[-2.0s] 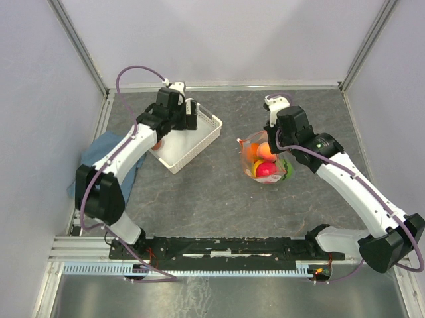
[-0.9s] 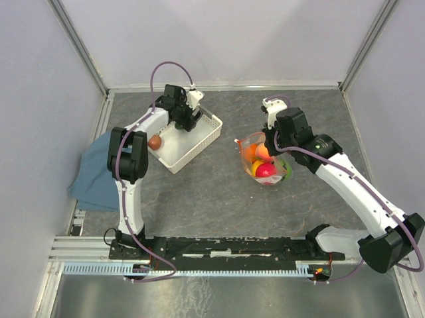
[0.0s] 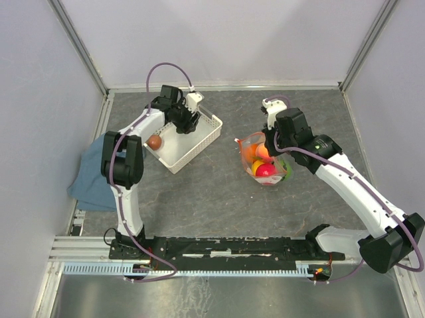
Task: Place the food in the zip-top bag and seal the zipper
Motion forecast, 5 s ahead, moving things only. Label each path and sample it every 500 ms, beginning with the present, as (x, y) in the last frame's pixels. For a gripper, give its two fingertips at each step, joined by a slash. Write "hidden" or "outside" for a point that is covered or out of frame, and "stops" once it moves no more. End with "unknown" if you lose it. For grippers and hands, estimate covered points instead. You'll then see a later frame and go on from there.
dark green avocado: (185, 126) (194, 127) (222, 131) (243, 146) (255, 152) (257, 153) (252, 161) stops
peach: (264, 152) (264, 152) (264, 152) (265, 153) (265, 154) (265, 156) (264, 156) (264, 155) (264, 155) (267, 154) (269, 160)
small green watermelon: (281, 170) (281, 170) (282, 170) (282, 171) (282, 171) (282, 173) (282, 175) (282, 174) (282, 174) (280, 176) (280, 183)
robot's left gripper: (186, 121)/(195, 130) (194, 119)/(204, 129) (221, 125)/(230, 140) (249, 140)/(256, 157) (258, 149)/(263, 165) (256, 144)/(264, 159) (255, 146)/(265, 165) (244, 144)/(258, 158) (229, 159)/(243, 162) (244, 162)/(244, 162) (242, 156)/(242, 156)
robot's right gripper: (266, 144)/(266, 144) (267, 144)/(267, 144) (267, 144)/(267, 144) (268, 144)/(268, 144) (268, 145)/(268, 145) (268, 146)/(268, 146) (267, 146)/(267, 146) (267, 146)/(267, 146) (267, 146)/(267, 146) (274, 146)/(274, 146) (282, 145)/(282, 145)

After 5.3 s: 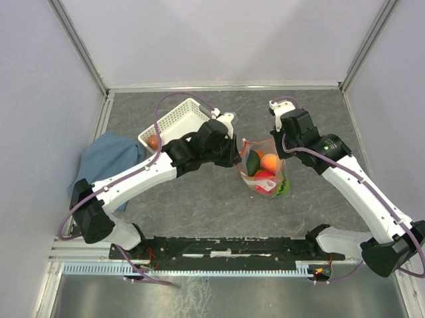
round brown fruit: (155, 142) hidden hidden (155, 142) (156, 142) (158, 144) (161, 146) (164, 146) (170, 144) (193, 144) (224, 151)
red apple: (264, 182) (265, 181) (266, 181) (268, 181) (271, 180) stops
small green watermelon: (280, 186) (281, 186) (282, 185) (284, 182) (287, 177) stops
robot's left gripper: (238, 159)/(240, 160) (220, 152)/(237, 154) (172, 136)/(192, 134) (156, 132)/(176, 131) (148, 139)/(167, 138) (151, 143)/(168, 142) (154, 146)/(170, 145) (157, 147)/(170, 147) (164, 143)/(177, 142) (190, 142)/(203, 142) (223, 143)/(235, 149)

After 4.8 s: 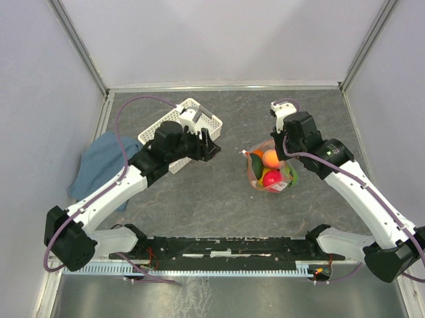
dark green avocado: (257, 166) (256, 166) (256, 168) hidden hidden (254, 160) (254, 162) (250, 162) stops
round brown fruit: (212, 150) (239, 152) (258, 160) (262, 164) hidden (251, 172) stops
robot's left gripper: (208, 145)/(220, 148) (245, 149)/(255, 159) (262, 155)/(271, 168) (263, 154)/(272, 166) (260, 153)/(271, 167) (249, 146)/(263, 161) (220, 140)/(232, 151) (233, 155)/(239, 170) (236, 152)/(240, 167) (241, 151)/(243, 164) (241, 158)/(241, 158)
robot's right gripper: (276, 147)/(276, 147) (275, 148)/(275, 148) (273, 150)/(273, 150) (271, 151)/(271, 151) (271, 151)/(271, 151) (272, 152)/(272, 152) (273, 150)/(273, 150) (269, 150)/(269, 150) stops

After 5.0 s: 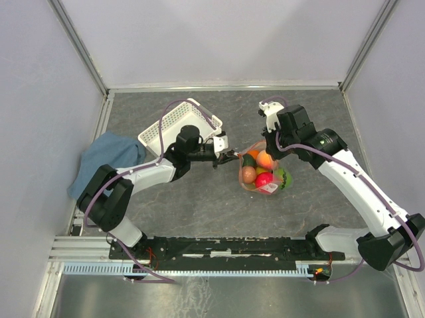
clear zip-top bag with orange zipper: (264, 169) (258, 168) (252, 167) (245, 166) (240, 165) (245, 165) (248, 164) (247, 163) (247, 163) (245, 163) (240, 166)
dark green avocado: (249, 162) (242, 164) (235, 166) (228, 167) (222, 169) (227, 168) (230, 168) (231, 170) (231, 171) (230, 170) (223, 175)
round brown fruit: (248, 174) (245, 172) (241, 170) (237, 167) (233, 165) (237, 162) (239, 160) (241, 160) (241, 159) (240, 159) (234, 163)
peach: (266, 160) (260, 160) (253, 160) (246, 161) (240, 161) (244, 160) (247, 159) (247, 159) (248, 159) (246, 158) (238, 162)
red apple: (264, 181) (260, 181) (255, 181) (251, 181) (247, 181) (254, 175) (259, 171) (260, 173) (260, 174) (258, 174) (250, 177)
small green watermelon: (282, 179) (276, 180) (269, 180) (262, 181) (256, 181) (261, 178) (264, 176) (264, 176) (263, 175) (261, 174) (254, 168)
orange fruit: (254, 158) (246, 161) (237, 165) (228, 169) (221, 172) (225, 173) (228, 174) (227, 174) (226, 173) (225, 173) (217, 176)
yellow lemon: (260, 174) (253, 176) (246, 179) (239, 181) (232, 183) (240, 181) (245, 180) (245, 181) (244, 182) (243, 182) (236, 185)
robot's left gripper: (241, 157)/(241, 157) (229, 152)/(229, 152) (222, 153)/(222, 153) (219, 153)/(219, 153) (217, 150)/(217, 150) (212, 150)/(212, 150) (216, 151)/(216, 151) (215, 149)/(220, 156) (216, 148)/(220, 156) (219, 153)/(219, 153) (217, 158)/(217, 158)
robot's right gripper: (267, 151)/(267, 151) (266, 149)/(267, 148) (264, 162)/(280, 151) (259, 176)/(271, 164) (267, 170)/(267, 170) (282, 156)/(282, 156) (285, 154)/(285, 154) (280, 156)/(280, 156) (279, 156)/(279, 156) (280, 156)/(280, 156) (264, 157)/(269, 152)

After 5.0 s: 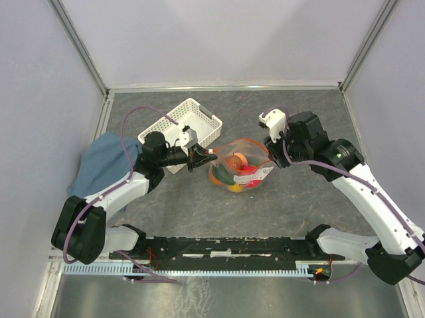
dark green avocado: (223, 175) (222, 176) (222, 176) (222, 176) (222, 176) (222, 176) (222, 174) (221, 172) (220, 170) (220, 170) (226, 161)
peach: (238, 162) (236, 164) (238, 164) (238, 164) (238, 164) (238, 164) (238, 165) (238, 165) (239, 166) (240, 166) (248, 158)
small green watermelon: (254, 168) (252, 170) (252, 171) (252, 171) (252, 171) (252, 171) (252, 172) (252, 174) (252, 183) (252, 188) (260, 179)
orange fruit: (217, 176) (217, 177) (216, 177) (216, 177) (216, 177) (216, 176) (216, 175) (216, 174) (217, 175) (218, 175) (226, 168)
robot's left gripper: (217, 157)/(217, 157) (215, 159)/(215, 159) (215, 161)/(215, 161) (215, 161)/(215, 161) (215, 161)/(215, 161) (215, 161)/(215, 161) (215, 159)/(215, 159) (216, 154)/(216, 154) (211, 147)/(211, 147) (210, 145)/(210, 145) (211, 138)/(211, 138)
robot's right gripper: (269, 157)/(272, 153) (230, 157)/(234, 146) (209, 157)/(212, 146) (206, 157)/(207, 149) (208, 156)/(209, 152) (208, 157)/(208, 155) (212, 154)/(212, 154) (225, 155)/(225, 155) (236, 154)/(236, 154) (254, 160)/(254, 160) (274, 165)/(274, 165)

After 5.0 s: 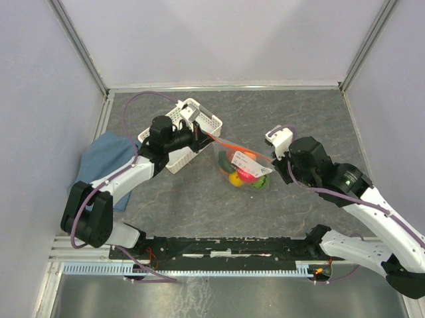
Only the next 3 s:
clear zip-top bag with orange zipper: (243, 164) (253, 160) (244, 160) (231, 166) (231, 168) (228, 172) (222, 176)
dark green avocado: (226, 162) (237, 156) (229, 158) hidden hidden hidden (210, 167)
round brown fruit: (234, 156) hidden hidden (224, 162) (223, 166) (219, 171) (211, 178)
peach: (248, 158) (260, 156) (256, 156) (243, 156) (239, 155) (233, 157) (225, 162)
red apple: (247, 173) (256, 170) (243, 173) (237, 177) (238, 177) (236, 180) (230, 185)
small green watermelon: (260, 179) (266, 179) (257, 179) (255, 173) (255, 170) (252, 169) (248, 169)
orange fruit: (226, 168) hidden hidden (232, 151) (228, 151) (224, 152) (220, 153)
yellow lemon: (236, 178) (244, 174) hidden (236, 168) (236, 167) (233, 169) (227, 172)
robot's left gripper: (214, 137)/(214, 137) (232, 126)/(234, 127) (200, 128)/(214, 128) (152, 140)/(171, 136) (123, 151)/(147, 149) (122, 155)/(146, 153) (120, 156)/(144, 153)
robot's right gripper: (277, 165)/(277, 165) (283, 167)/(283, 167) (262, 180)/(262, 180) (247, 195)/(249, 193) (258, 175)/(278, 164) (292, 161)/(317, 160) (295, 159)/(321, 159)

